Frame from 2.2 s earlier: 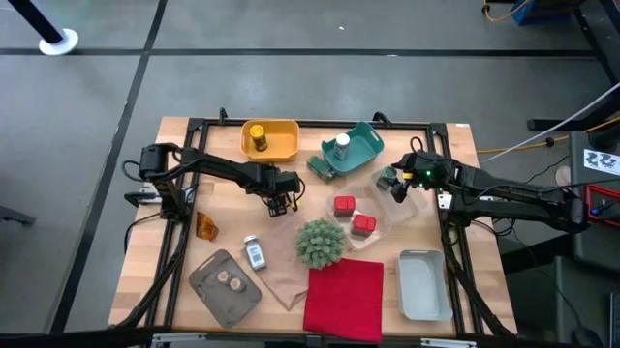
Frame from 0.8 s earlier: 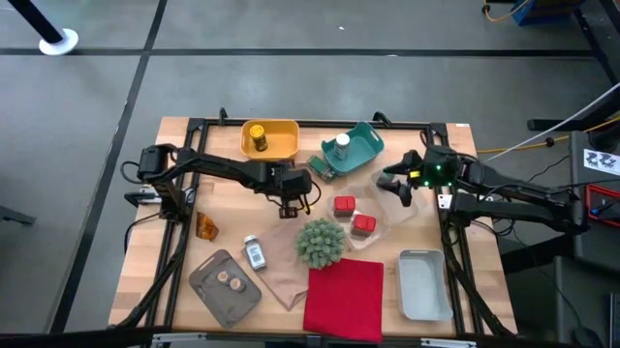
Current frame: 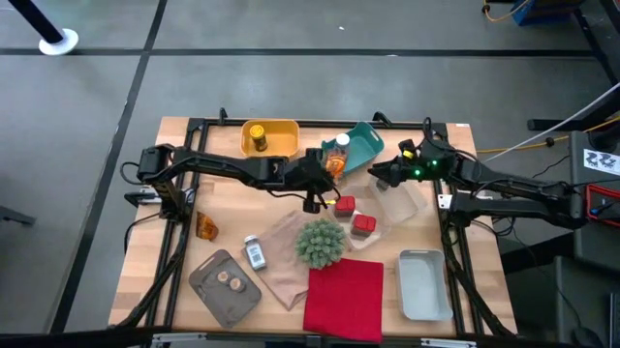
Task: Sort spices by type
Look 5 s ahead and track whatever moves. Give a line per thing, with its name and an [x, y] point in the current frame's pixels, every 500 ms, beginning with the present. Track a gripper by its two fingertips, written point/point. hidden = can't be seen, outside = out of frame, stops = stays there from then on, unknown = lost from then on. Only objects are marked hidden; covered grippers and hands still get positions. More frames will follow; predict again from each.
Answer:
orange spice packet: [334, 166] [342, 172] [343, 177] [344, 181] [345, 183] [347, 191] [377, 210] [400, 238] [408, 255] [410, 260] [411, 266]
robot's left gripper: [332, 179]/[332, 179] [339, 187]/[339, 187] [340, 191]/[340, 192] [341, 194]/[341, 195] [342, 191]/[341, 197] [340, 195]/[339, 207] [325, 196]/[324, 208] stops
robot's right gripper: [369, 170]/[374, 166] [353, 174]/[355, 170] [343, 178]/[347, 173] [343, 178]/[345, 175] [343, 181]/[343, 180] [347, 183]/[347, 183] [373, 200]/[373, 199] [398, 239]/[398, 238] [411, 260]/[411, 259] [410, 266]/[410, 266] [406, 267]/[406, 265]

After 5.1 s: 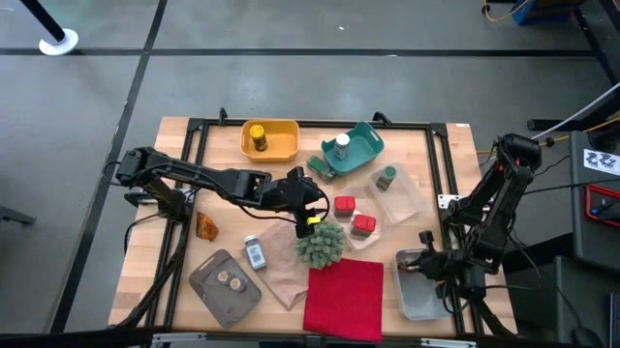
robot's left gripper: [323, 196]/[325, 208] [323, 196]/[325, 208] [323, 196]/[325, 208] [323, 196]/[325, 208] [323, 197]/[325, 208] [306, 204]/[310, 214] [269, 221]/[279, 226] [258, 231]/[269, 237] [245, 240]/[261, 241] [246, 245]/[262, 244] [246, 247]/[262, 246]
robot's right gripper: [407, 268]/[407, 267] [409, 271]/[408, 267] [410, 274]/[407, 263] [410, 266]/[408, 256] [406, 256]/[405, 246] [405, 255]/[404, 245] [403, 258]/[403, 248] [403, 259]/[403, 249] [404, 266]/[403, 255] stops

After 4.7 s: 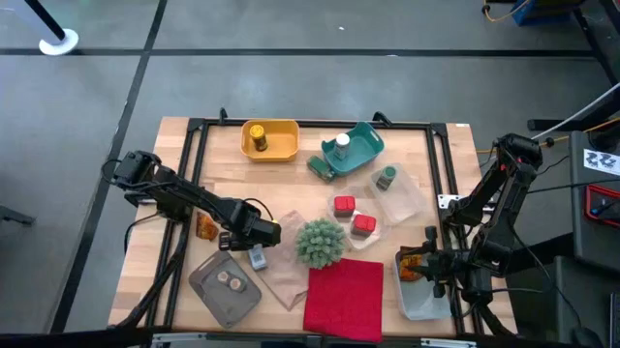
white-capped grey spice jar: [257, 253] [255, 253] [268, 254] [280, 240] [294, 223] [302, 205] [304, 190] [307, 179] [310, 185] [315, 192] [320, 195]
robot's left gripper: [248, 247]/[264, 246] [249, 248]/[263, 246] [266, 247]/[276, 247] [275, 240]/[284, 242] [295, 214]/[302, 218] [305, 189]/[310, 196] [308, 170]/[313, 179] [308, 168]/[313, 177] [314, 175]/[317, 186] [319, 182]/[319, 195] [325, 189]/[325, 203]
robot's right gripper: [404, 266]/[403, 256] [404, 266]/[403, 256] [403, 264]/[402, 254] [403, 265]/[402, 254] [399, 259]/[399, 248] [385, 213]/[389, 204] [370, 184]/[376, 175] [352, 178]/[356, 165] [336, 181]/[336, 167] [329, 190]/[327, 175] [327, 197]/[323, 181]

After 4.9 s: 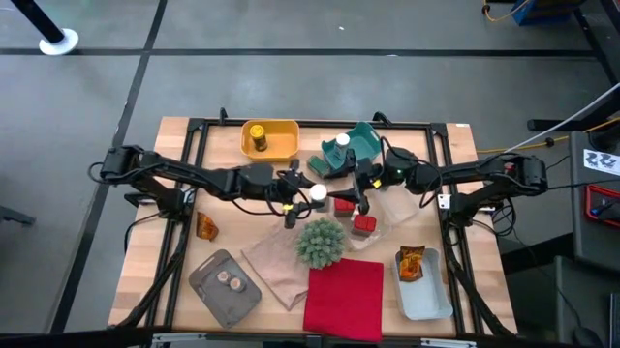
white-capped grey spice jar: [320, 198] [322, 183] [325, 168] [335, 155] [337, 153] [338, 156] [338, 158] stops
robot's left gripper: [324, 188]/[324, 202] [325, 190]/[324, 203] [325, 163]/[328, 176] [341, 140]/[345, 151] [341, 142]/[346, 152] [340, 150]/[345, 160] [340, 150]/[344, 160] [341, 150]/[345, 162] [341, 145]/[346, 158] [330, 149]/[333, 163] [320, 155]/[320, 169]
robot's right gripper: [327, 194]/[324, 179] [327, 200]/[323, 184] [333, 175]/[332, 160] [345, 146]/[348, 132] [357, 137]/[365, 126] [354, 144]/[362, 133] stops

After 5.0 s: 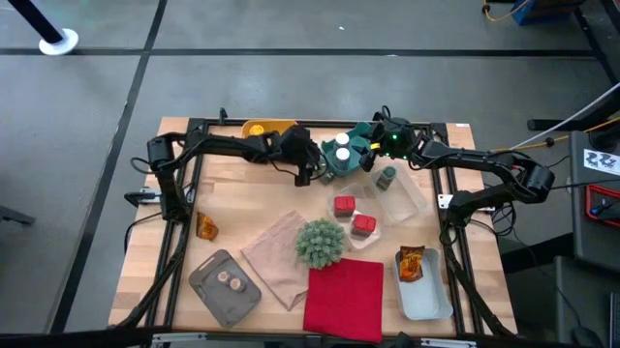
green spice jar: [321, 169] [321, 169] [321, 169] [321, 169] [321, 169] [319, 172] [313, 178] [307, 184] stops
robot's left gripper: [320, 155]/[320, 169] [317, 147]/[321, 159] [318, 150]/[319, 153] [319, 157]/[320, 157] [322, 163]/[322, 163] [318, 167]/[318, 167] [310, 173]/[310, 173] [306, 176]/[306, 176] [310, 170]/[310, 174] [313, 171]/[309, 183] [308, 174]/[300, 185]

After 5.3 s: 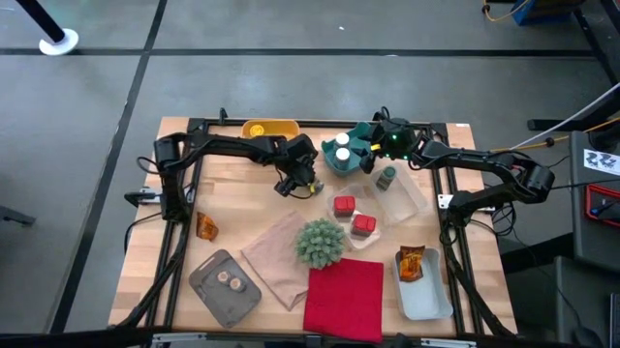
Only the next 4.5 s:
robot's left gripper: [312, 174]/[304, 185] [306, 179]/[298, 189] [307, 181]/[301, 190] [313, 173]/[310, 183] [322, 163]/[321, 174] [326, 161]/[326, 173] [328, 164]/[327, 176] stops
robot's right gripper: [352, 149]/[359, 138] [353, 150]/[359, 139] [353, 150]/[359, 139] [349, 153]/[355, 142] [344, 165]/[343, 152] [338, 167]/[340, 152] [337, 171]/[339, 154] [338, 174]/[339, 158] stops

